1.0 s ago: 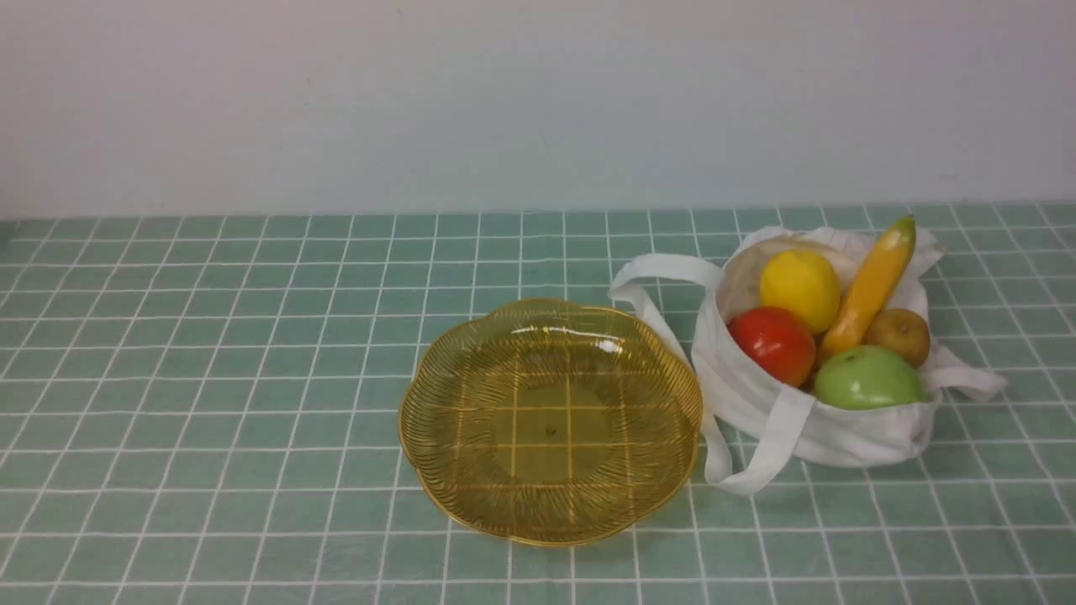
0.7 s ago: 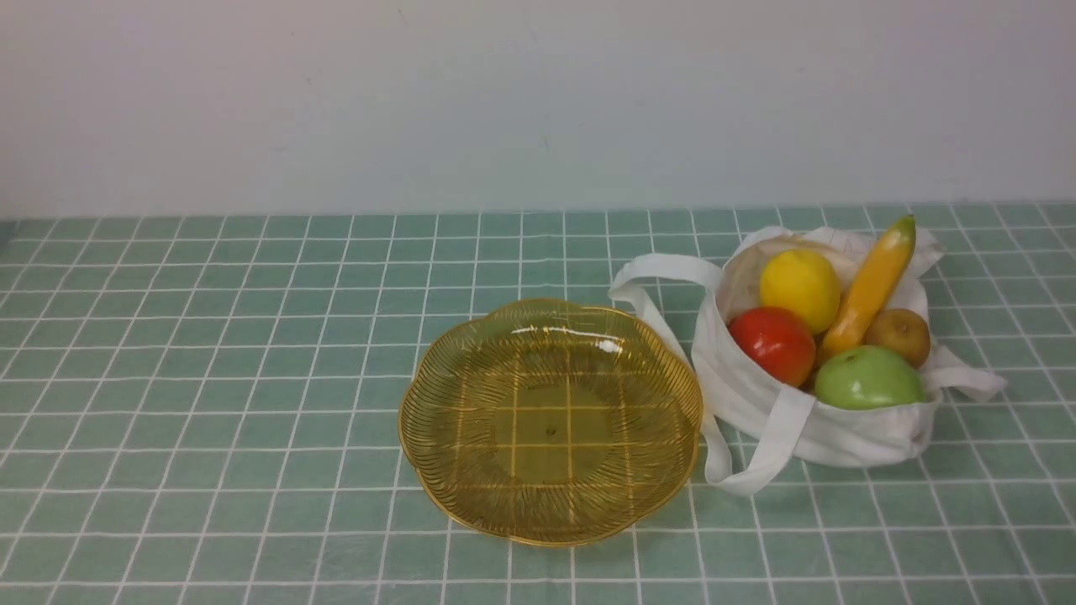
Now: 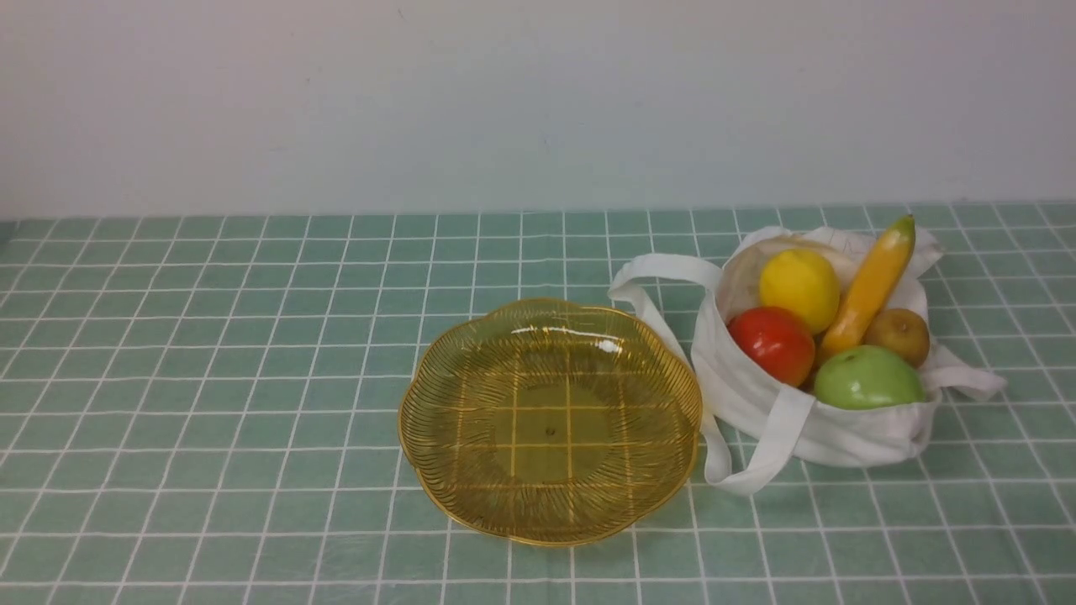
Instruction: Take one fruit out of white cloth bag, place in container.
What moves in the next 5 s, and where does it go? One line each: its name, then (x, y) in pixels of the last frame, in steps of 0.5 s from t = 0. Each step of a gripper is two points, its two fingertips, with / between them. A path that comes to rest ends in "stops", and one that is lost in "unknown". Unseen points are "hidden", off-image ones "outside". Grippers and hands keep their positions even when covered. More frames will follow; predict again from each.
brown kiwi: (898, 338) (898, 338) (898, 338) (898, 338) (898, 338) (898, 338) (898, 338) (897, 339) (905, 324) (886, 266) (620, 375)
yellow banana: (869, 289) (869, 289) (869, 289) (869, 289) (869, 289) (869, 289) (869, 289) (869, 290) (877, 300) (923, 333) hidden
yellow lemon: (800, 291) (800, 291) (800, 291) (800, 291) (800, 291) (800, 291) (800, 291) (800, 290) (803, 294) (826, 314) hidden
robot's right gripper: outside outside outside outside (993, 420)/(995, 420) (870, 280)/(929, 289) (868, 307)/(943, 309) (856, 312)/(922, 316) (868, 319)/(914, 320) (892, 179)/(945, 189) (567, 342)/(613, 328)

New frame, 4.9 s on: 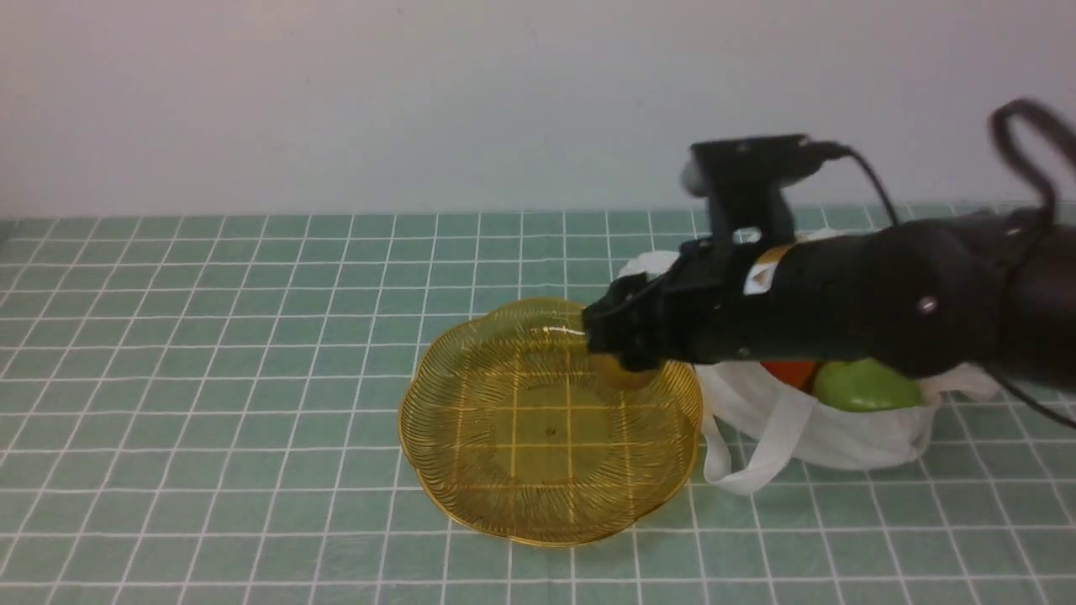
brown kiwi: (624, 356) (604, 450) (616, 459) stops
robot's right gripper: (605, 318)/(653, 306) (540, 411)/(617, 386) (660, 304)/(711, 289) (997, 424)/(998, 424) (1012, 473)/(1012, 473) (1001, 513)/(1001, 513) outside outside outside outside outside

